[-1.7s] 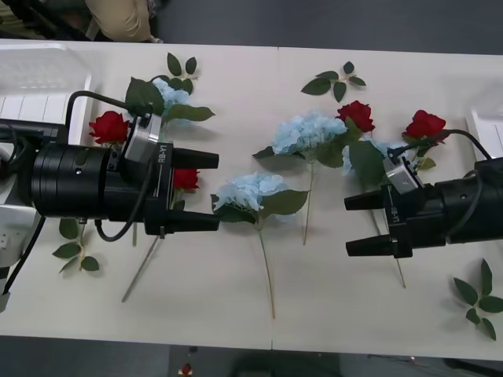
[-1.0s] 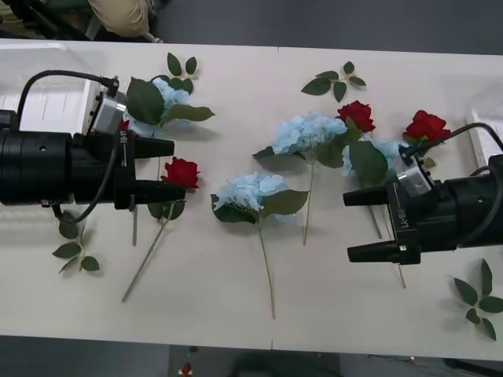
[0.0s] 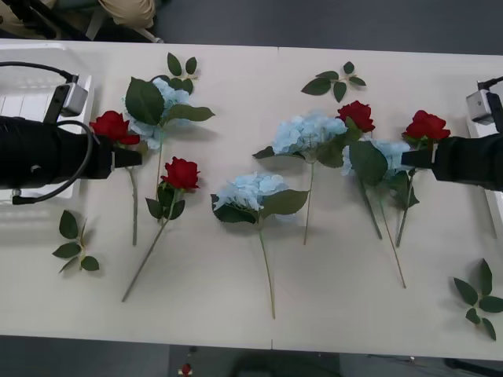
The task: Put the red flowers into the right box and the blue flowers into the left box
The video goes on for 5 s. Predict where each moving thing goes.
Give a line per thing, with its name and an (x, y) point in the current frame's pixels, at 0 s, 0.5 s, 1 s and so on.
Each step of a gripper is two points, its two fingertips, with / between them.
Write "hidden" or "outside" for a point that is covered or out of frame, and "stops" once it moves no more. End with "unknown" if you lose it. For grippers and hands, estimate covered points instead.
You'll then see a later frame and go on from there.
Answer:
red rose: (123, 163) (123, 163) (123, 163) (123, 163) (124, 163) (124, 163) (125, 163) (122, 161) (120, 159) (121, 146) (124, 125)
blue hydrangea: (162, 123) (162, 123) (162, 123) (162, 123) (162, 123) (162, 123) (162, 123) (162, 123) (162, 123) (167, 123) (174, 123)
robot's left gripper: (137, 158)/(100, 159) (125, 159)/(82, 165) (126, 151)/(84, 161) (137, 160)/(97, 165) (137, 168)/(97, 174) (148, 168)/(109, 169) (148, 168)/(114, 169) (132, 167)/(128, 167) (127, 166)/(126, 166) (134, 132)/(134, 132) (115, 138)/(115, 138)
robot's right gripper: (406, 158)/(441, 165) (436, 142)/(472, 157) (449, 141)/(483, 164) (413, 155)/(449, 172) (392, 152)/(427, 167) (396, 156)/(432, 170) (400, 160)/(434, 174) (416, 167)/(420, 168) (417, 162)/(418, 162) (429, 138)/(429, 138) outside

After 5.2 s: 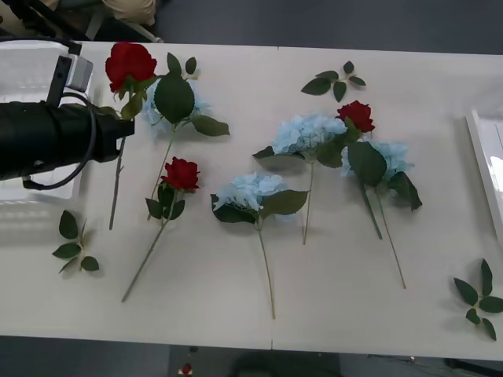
red rose: (125, 117) (183, 97) (241, 76) (277, 66) (328, 71) (346, 71) (355, 70) (360, 69) stops
robot's left gripper: (130, 127)/(129, 127) (192, 95)/(192, 94) (242, 103)/(241, 102) (275, 78)/(275, 78) (326, 85)/(325, 85) (367, 88)/(367, 88) (367, 82)/(366, 82) stops
robot's right gripper: outside outside outside outside outside outside outside (472, 153)/(487, 125) (443, 165)/(445, 143) (380, 158)/(382, 137) (351, 151)/(353, 129)

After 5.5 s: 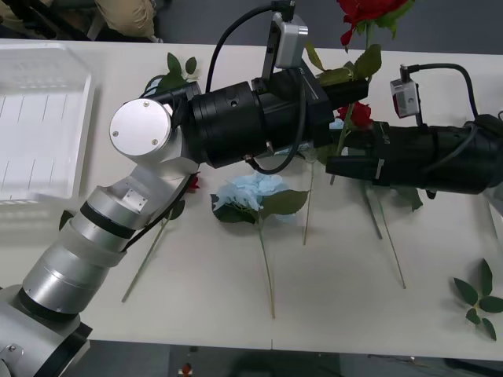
red rose: (360, 69) (360, 69) (360, 72) (381, 74) (406, 75) (432, 75) hidden hidden hidden hidden hidden
robot's left gripper: (367, 82)/(366, 82) (367, 82)/(366, 82) (367, 82)/(366, 82) (381, 100)/(354, 67) (384, 104)/(351, 64) (379, 103)/(346, 66) (300, 114)/(279, 77) (214, 101)/(189, 91) (149, 102)/(115, 97) (158, 126)/(123, 124) (174, 144)/(140, 136)
robot's right gripper: (325, 161)/(326, 136) (300, 146)/(303, 136) (299, 146)/(299, 146) (299, 146)/(299, 145) (306, 144)/(306, 144) (389, 147)/(389, 146) (493, 139)/(493, 138) outside outside outside outside

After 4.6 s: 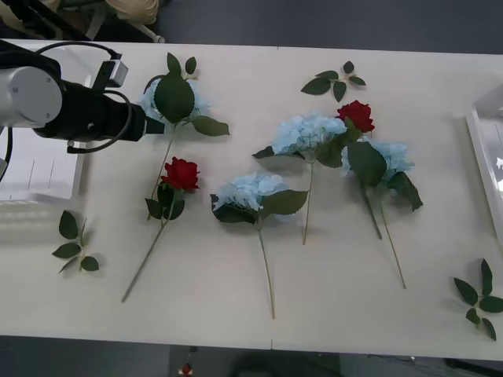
blue hydrangea: (178, 123) (178, 123) (178, 123) (177, 121) (164, 96) (94, 51) (18, 64) (6, 97) (11, 115) (15, 132) (16, 141)
robot's left gripper: (161, 128)/(126, 125) (178, 148)/(144, 138) (192, 161)/(159, 153) (180, 157)/(174, 156) (159, 129)/(159, 129) (76, 75)/(76, 75) outside outside outside (53, 110)/(24, 91) (113, 105)/(92, 76)
robot's right gripper: outside outside outside outside (468, 154)/(496, 157) (429, 182)/(456, 182) (391, 201)/(416, 197) (373, 217)/(398, 210) (372, 209)/(400, 199) (371, 217)/(399, 207) (363, 217)/(390, 206)

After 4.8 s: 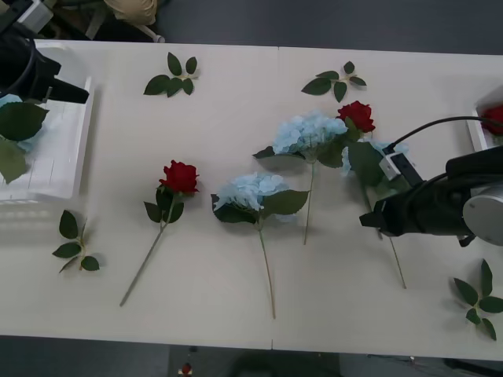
blue hydrangea: (380, 185) (380, 185) (380, 185) (369, 185) (361, 187) (371, 167) (378, 149) (384, 132) (389, 115) (366, 96) (343, 81)
robot's left gripper: (82, 95)/(58, 70) (153, 152)/(134, 119) (159, 210)/(141, 173) (169, 227)/(151, 191) (168, 246)/(151, 209) (180, 245)/(160, 212) (181, 246)/(162, 213) (186, 241)/(166, 209) (187, 213)/(168, 178) (223, 195)/(203, 160) (266, 191)/(245, 153)
robot's right gripper: (363, 220)/(391, 209) (360, 216)/(387, 206) (356, 217)/(382, 205) (364, 208)/(365, 208) (365, 207)/(365, 207) (364, 189)/(364, 189) (390, 178)/(391, 178) (385, 161)/(385, 161) (363, 156)/(363, 156) (330, 141)/(330, 141) (294, 125)/(294, 125)

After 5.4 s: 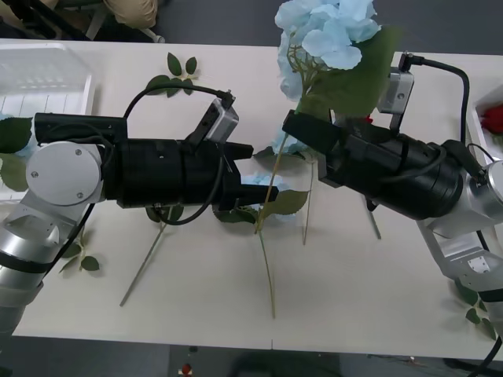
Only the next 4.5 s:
blue hydrangea: (326, 75) (329, 69) (330, 68) (331, 68) (331, 68) (333, 69) (319, 70) (229, 64) (148, 95) (66, 125)
robot's left gripper: (274, 191)/(253, 153) (224, 191)/(212, 145) (263, 208)/(251, 161) (283, 208)/(270, 167) (281, 184)/(281, 183) (281, 179)/(280, 179) (277, 179)/(277, 178) (196, 164)/(196, 164) (42, 145)/(42, 145) outside
robot's right gripper: (285, 116)/(285, 115) (285, 113)/(285, 113) (286, 110)/(286, 110) (286, 110)/(286, 110) (285, 111)/(285, 111) (285, 110)/(286, 109) (285, 120)/(287, 101) (284, 119)/(286, 100) (339, 136)/(344, 118) (381, 158)/(389, 152)

